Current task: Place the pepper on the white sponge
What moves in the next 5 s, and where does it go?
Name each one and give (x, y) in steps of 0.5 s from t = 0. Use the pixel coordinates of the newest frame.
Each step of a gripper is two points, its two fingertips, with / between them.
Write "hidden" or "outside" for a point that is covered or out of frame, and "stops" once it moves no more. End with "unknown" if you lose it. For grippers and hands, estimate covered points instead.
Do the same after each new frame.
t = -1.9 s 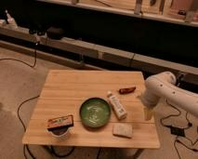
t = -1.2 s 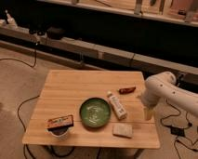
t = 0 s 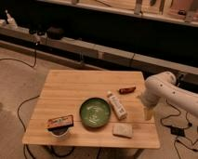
dark red pepper: (127, 91) (127, 91) (127, 91) (127, 91) (127, 91) (127, 91) (127, 91) (127, 91) (126, 92) (126, 93) (128, 97)
robot's right gripper: (145, 121)/(137, 101) (145, 121)/(137, 101) (145, 114)/(138, 95) (143, 110)/(136, 92) (141, 105)/(135, 88) (135, 101)/(129, 84) (132, 101)/(127, 84) (132, 101)/(127, 85) (129, 97)/(127, 91) (129, 95)/(127, 91) (130, 99)/(128, 95)

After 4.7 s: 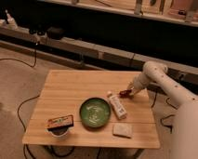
dark red pepper: (127, 93) (129, 100) (131, 106) (129, 111) (127, 115) (128, 116) (128, 117) (129, 125) (128, 129) (125, 127) (125, 127)
robot's right gripper: (129, 95)/(128, 91) (131, 103)/(129, 99) (136, 108)/(133, 105) (133, 113)/(130, 109) (132, 117)/(128, 114) (133, 117)/(129, 114) (133, 118)/(129, 114) (137, 129)/(133, 125) (133, 130)/(129, 126) (130, 129)/(126, 125) (135, 134)/(122, 119)

